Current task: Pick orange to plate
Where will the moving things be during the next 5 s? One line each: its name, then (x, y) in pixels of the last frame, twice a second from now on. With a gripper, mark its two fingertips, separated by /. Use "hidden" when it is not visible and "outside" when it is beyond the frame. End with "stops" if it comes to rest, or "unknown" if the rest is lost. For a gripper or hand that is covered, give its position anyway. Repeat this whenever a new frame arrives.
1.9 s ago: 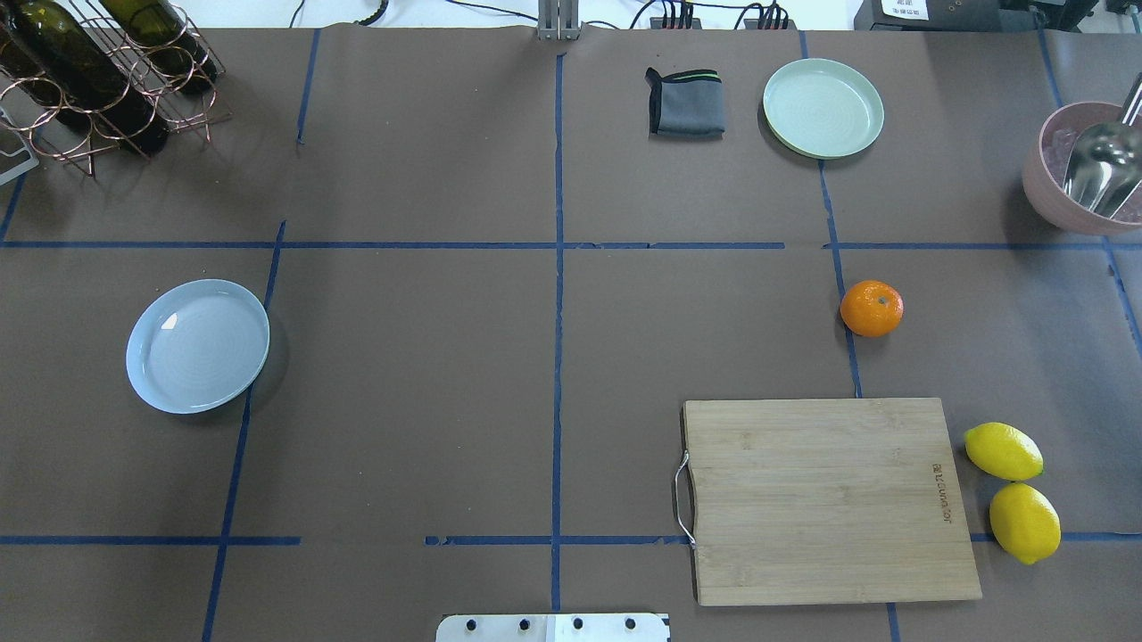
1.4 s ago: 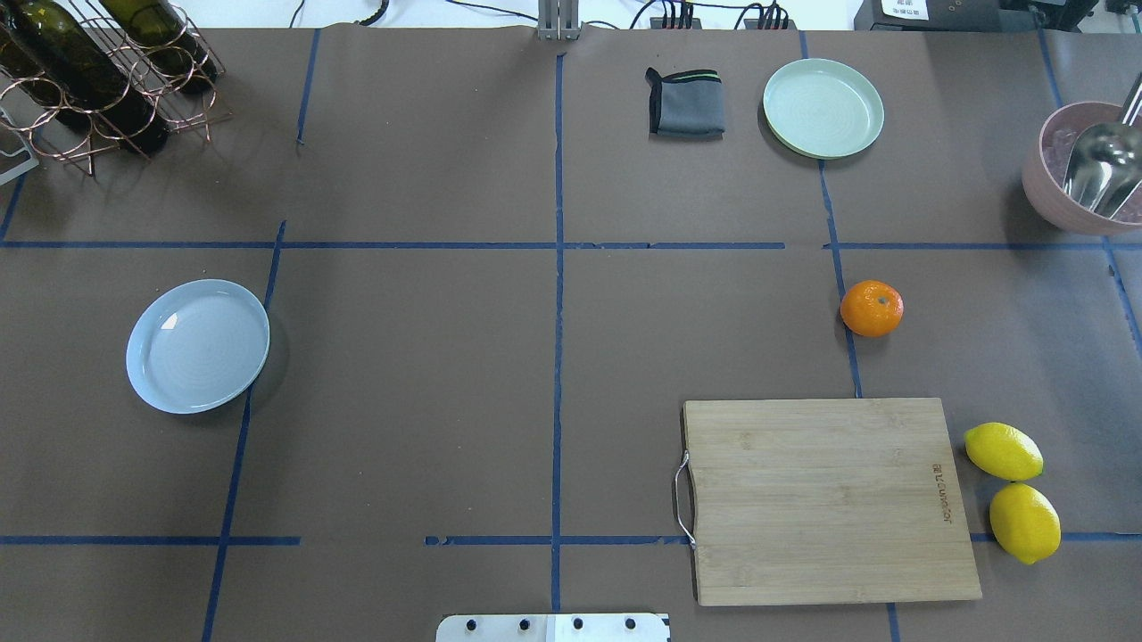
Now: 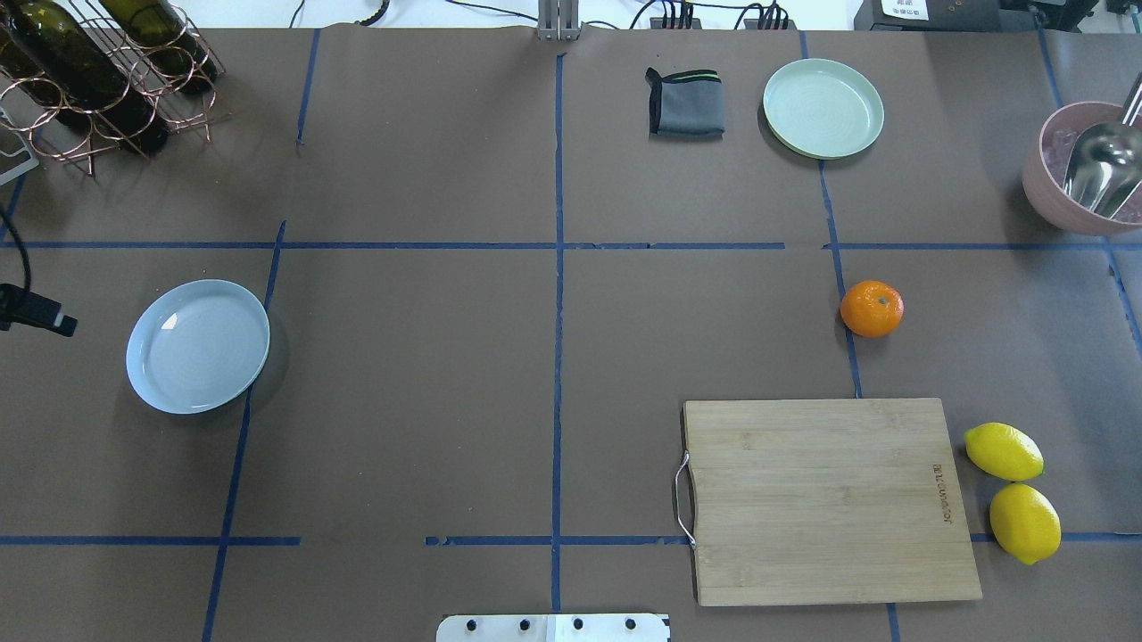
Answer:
light blue plate: (198, 346) (198, 346) (198, 346) (207, 345) (238, 341) (391, 287) (555, 342) (557, 352) stops
robot's left gripper: (10, 323)/(69, 329) (85, 336)/(137, 340) (106, 342)/(150, 346) (125, 348)/(153, 351) (164, 340)/(165, 340) (332, 290)/(333, 290) (482, 354)/(484, 353) (492, 369)/(495, 368) (489, 353)/(522, 343) (471, 340)/(528, 322) (472, 336)/(530, 318)
robot's right gripper: outside outside outside outside outside outside outside outside (1042, 246)/(1096, 247) (897, 260)/(962, 261) (851, 299)/(918, 295)

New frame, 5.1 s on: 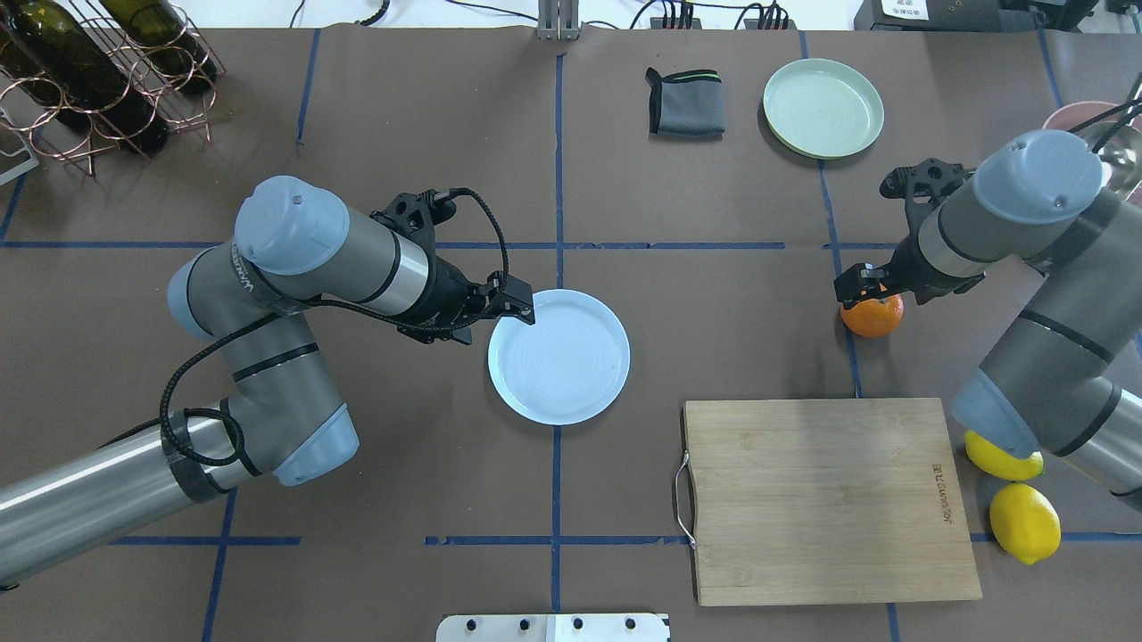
orange: (871, 309) (871, 309) (871, 309) (871, 309) (815, 290) (663, 304) (578, 339) (557, 344) stops
robot's left gripper: (472, 335)/(529, 318) (472, 335)/(530, 317) (457, 327)/(516, 309) (371, 278)/(429, 256) (196, 255)/(255, 253) (81, 255)/(138, 275) (62, 266)/(118, 283) (59, 268)/(116, 284) (60, 268)/(116, 285) (14, 251)/(74, 267) outside
robot's right gripper: (847, 303)/(914, 298) (842, 308)/(907, 303) (844, 313)/(908, 308) (841, 316)/(901, 311) (788, 291)/(840, 291) (631, 300)/(684, 312) (547, 340)/(600, 352) (531, 345)/(583, 355) (523, 348)/(586, 360) (590, 316)/(660, 333) (870, 233)/(942, 245)

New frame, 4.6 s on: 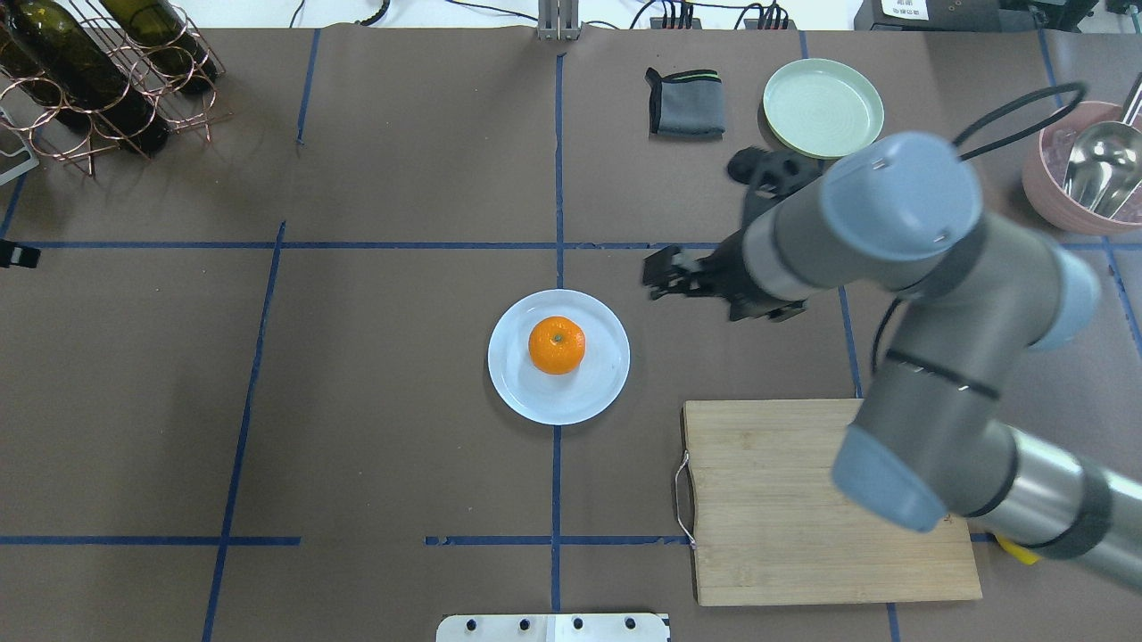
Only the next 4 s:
robot's left gripper: outside/(33, 259) outside outside outside outside outside outside stops
robot's right gripper: (656, 292)/(728, 311) (963, 219)/(1033, 225) outside outside stops

